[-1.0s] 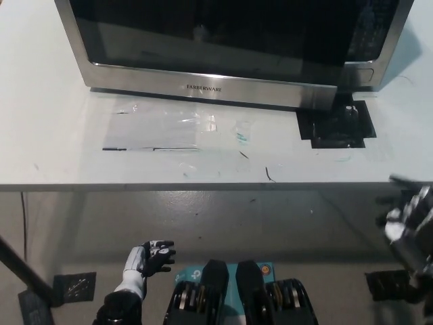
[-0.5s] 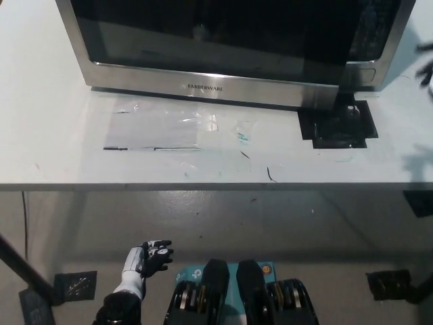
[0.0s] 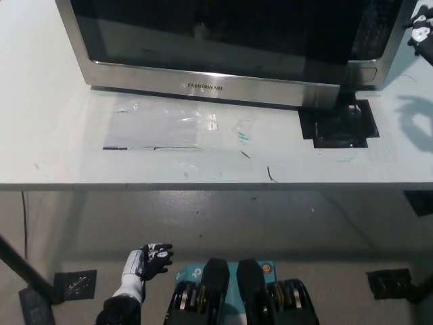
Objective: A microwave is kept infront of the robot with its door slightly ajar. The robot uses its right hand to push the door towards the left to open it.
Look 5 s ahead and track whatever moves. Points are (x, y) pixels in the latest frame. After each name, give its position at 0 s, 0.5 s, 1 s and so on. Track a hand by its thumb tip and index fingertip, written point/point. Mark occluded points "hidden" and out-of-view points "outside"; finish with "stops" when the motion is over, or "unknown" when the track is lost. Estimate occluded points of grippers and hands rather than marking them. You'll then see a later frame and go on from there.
microwave door: (211, 44) (210, 44) (208, 45) (199, 53) (199, 74) (177, 102) (127, 134) (74, 155) (45, 159) (39, 155) (37, 153)
right robot hand: (417, 19)/(405, 26) (388, 46)/(390, 28) (353, 48)/(350, 33) (344, 65)/(343, 50) (326, 119)/(320, 105) (297, 165)/(284, 152) (264, 190)/(248, 176) (285, 213)/(269, 193) (362, 236)/(351, 215) (381, 250)/(373, 233) (383, 255)/(376, 240)

